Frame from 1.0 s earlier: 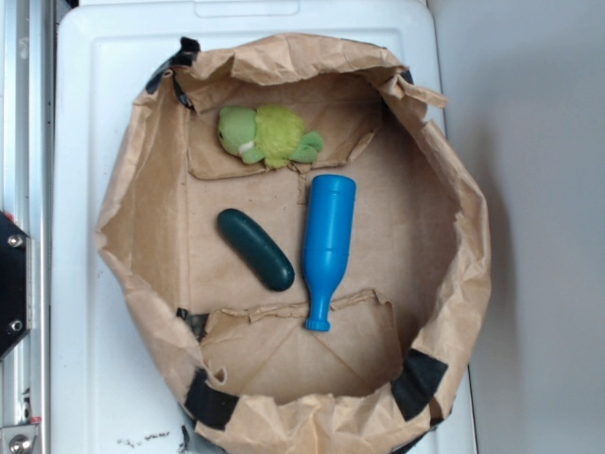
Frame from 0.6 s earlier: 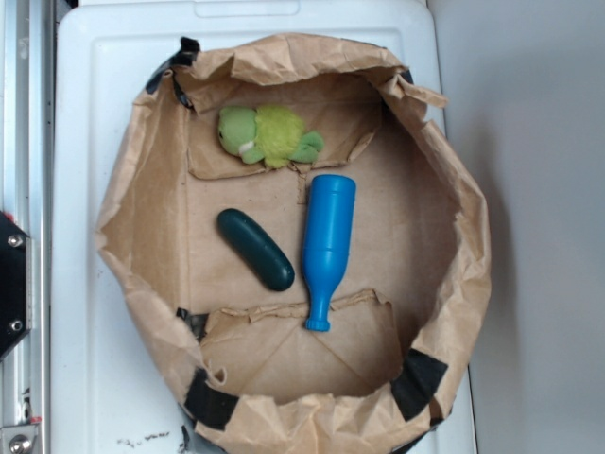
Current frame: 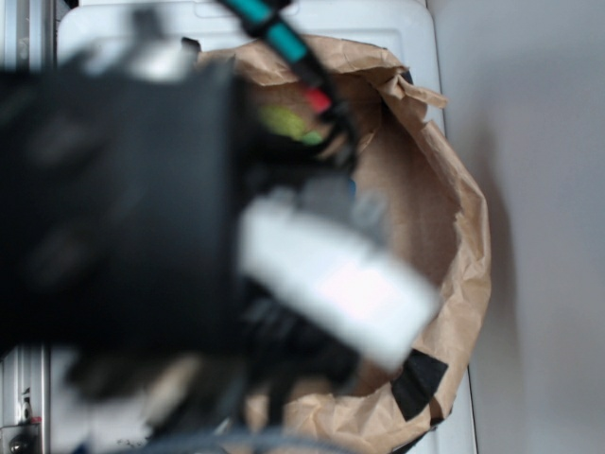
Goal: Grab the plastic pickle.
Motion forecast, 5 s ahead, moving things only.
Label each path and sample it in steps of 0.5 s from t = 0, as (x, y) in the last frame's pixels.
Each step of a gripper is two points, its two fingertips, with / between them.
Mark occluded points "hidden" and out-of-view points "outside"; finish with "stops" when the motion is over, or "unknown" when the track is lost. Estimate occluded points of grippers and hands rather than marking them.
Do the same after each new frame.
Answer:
black robot gripper: (232, 241)/(326, 288) (259, 182)/(346, 229) (265, 170)/(350, 218) (252, 188)/(328, 230) (236, 206)/(302, 242) (236, 217)/(298, 250) (230, 229)/(285, 261) (232, 238)/(289, 263) (229, 216)/(286, 240) (235, 178)/(305, 205) (240, 204)/(303, 231)

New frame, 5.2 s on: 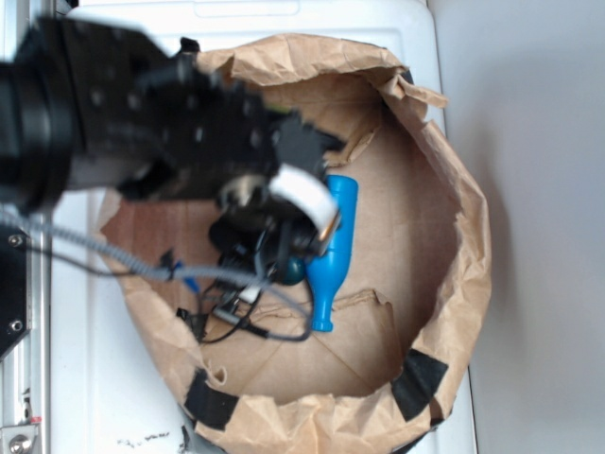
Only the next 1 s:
black robot gripper: (242, 220)/(301, 247) (251, 246)/(303, 266) (243, 259)/(284, 272)

